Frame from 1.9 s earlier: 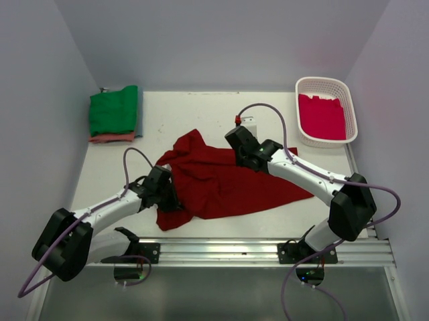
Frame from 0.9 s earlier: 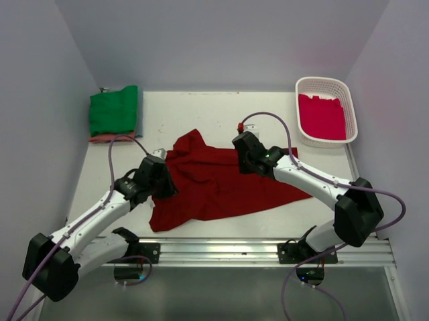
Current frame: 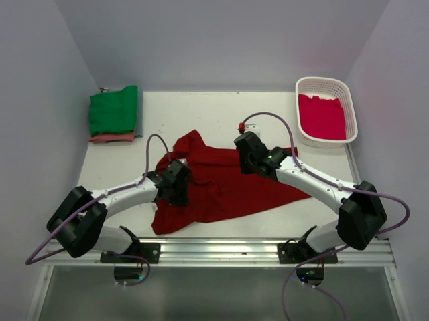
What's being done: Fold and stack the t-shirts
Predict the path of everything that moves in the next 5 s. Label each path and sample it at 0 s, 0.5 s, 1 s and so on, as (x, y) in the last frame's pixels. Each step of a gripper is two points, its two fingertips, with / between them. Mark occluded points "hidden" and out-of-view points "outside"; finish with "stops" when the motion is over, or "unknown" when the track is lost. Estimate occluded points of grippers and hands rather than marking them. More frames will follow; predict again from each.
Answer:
dark red t-shirt: (223, 183) (221, 196) (221, 204) (223, 198) (221, 182) (221, 161) (221, 153) stops
robot's left gripper: (185, 205)/(185, 205) (198, 231)/(198, 231) (184, 233)/(184, 233) (188, 213)/(188, 213) (185, 199)/(185, 199) (181, 167)/(181, 167) (172, 168)/(172, 168) (163, 168)/(163, 168) (173, 154)/(173, 154) (185, 163)/(185, 163) (182, 172)/(182, 172)
robot's right gripper: (245, 166)/(245, 166) (245, 167)/(245, 167) (231, 180)/(231, 180) (239, 176)/(239, 176) (248, 172)/(248, 172) (248, 150)/(248, 150) (249, 145)/(249, 145) (249, 145)/(249, 145) (248, 142)/(248, 142) (204, 134)/(209, 133) (189, 151)/(193, 149)

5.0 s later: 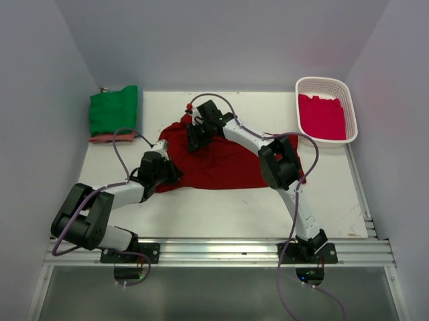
robot's left gripper: (182, 173)/(182, 173) (181, 177)/(181, 177) (179, 184)/(179, 184) stops
robot's right gripper: (188, 151)/(193, 149) (188, 148)/(192, 147) (189, 149)/(193, 147) (195, 149)/(195, 149) (202, 144)/(202, 144) (206, 134)/(215, 131) (213, 148)/(219, 146) (211, 148)/(215, 147) (204, 145)/(209, 143) (206, 147)/(209, 145) (209, 147)/(212, 146)

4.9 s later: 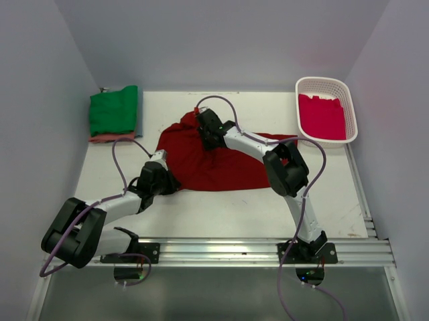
robot's left gripper: (179, 184)/(179, 184) (179, 184)/(179, 184) (179, 184)/(179, 184) (179, 184)/(179, 184) (179, 184)/(179, 184) (179, 184)/(179, 184) (179, 184)/(179, 184) (179, 184)/(179, 184) (179, 184)/(179, 184) (179, 184)/(179, 184) (174, 147)/(186, 146)
robot's right gripper: (208, 147)/(211, 145) (212, 148)/(212, 148) (219, 146)/(219, 146) (217, 148)/(223, 146) (211, 147)/(215, 146) (208, 150)/(208, 150) (201, 151)/(201, 151) (211, 149)/(211, 149) (217, 147)/(217, 147) (232, 145)/(235, 144) (234, 146)/(243, 143)

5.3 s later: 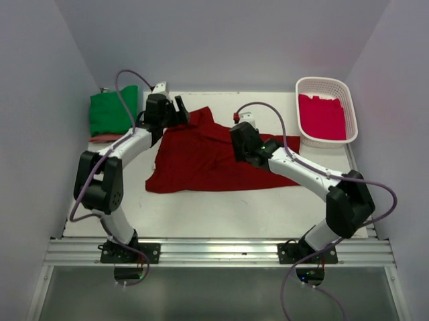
robot's left gripper: (171, 118)/(188, 114) (178, 118)/(192, 114) (185, 123)/(196, 119) (188, 123)/(197, 119) (186, 115)/(193, 111) (179, 134)/(187, 128) (183, 136)/(189, 129) (187, 131)/(191, 124) (188, 129)/(193, 122) (188, 124)/(193, 118) (188, 114)/(188, 114)
robot's right gripper: (240, 153)/(251, 150) (249, 161)/(260, 158) (249, 162)/(260, 160) (250, 164)/(261, 162) (250, 165)/(260, 163) (249, 165)/(259, 163) (250, 166)/(260, 164) (250, 166)/(260, 164) (251, 166)/(261, 164) (252, 167)/(262, 165) (257, 164)/(266, 163)

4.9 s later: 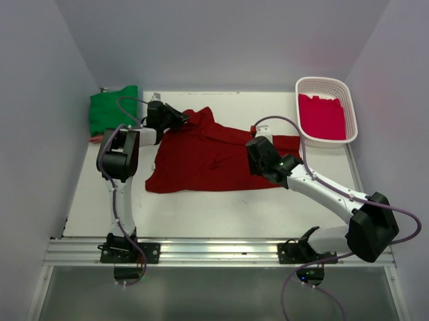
dark red t-shirt: (222, 156) (220, 155) (218, 155) (216, 155) (216, 156) (216, 156) (217, 154) (219, 158) (221, 163) stops
robot's left gripper: (188, 117)/(188, 116) (179, 107)/(179, 107) (155, 103)/(155, 103) (151, 106)/(151, 106) (152, 108)/(152, 108) (152, 109)/(152, 109) (153, 109)/(153, 109) (152, 114)/(152, 114) (154, 149)/(154, 149) (152, 157)/(152, 157) (149, 175)/(166, 168)
robot's right gripper: (254, 165)/(264, 164) (275, 156)/(284, 157) (274, 135)/(285, 138) (275, 130)/(284, 133) (279, 133)/(281, 133) (281, 136)/(281, 136) (285, 124)/(285, 124) (290, 130)/(290, 130) (293, 142)/(293, 142) (294, 144)/(294, 144) (290, 139)/(301, 143)

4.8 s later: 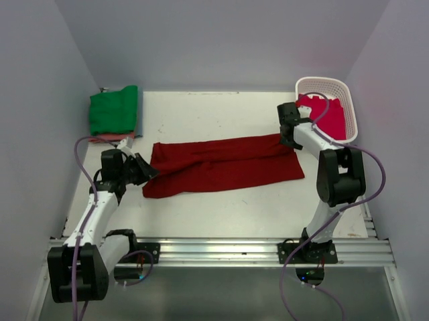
dark red t-shirt: (222, 166) (222, 166) (222, 166) (222, 164) (223, 165) (221, 175) (215, 178) (216, 183) stops
robot's left gripper: (155, 172)/(158, 171) (149, 170)/(166, 163) (170, 165)/(174, 163) (174, 169)/(175, 169) (179, 136)/(179, 136) (200, 127)/(200, 127) (213, 122)/(213, 121) (202, 102)/(215, 100) (175, 128)/(191, 129) (162, 157)/(180, 157) (172, 161)/(188, 163)
robot's right gripper: (289, 144)/(298, 147) (288, 137)/(290, 138) (273, 142)/(273, 142) (273, 149)/(273, 149) (260, 179)/(260, 179) (250, 212)/(250, 212) (226, 224)/(226, 224) (225, 226)/(229, 226) (224, 217)/(229, 216) (229, 219)/(229, 219) (231, 219)/(231, 219)

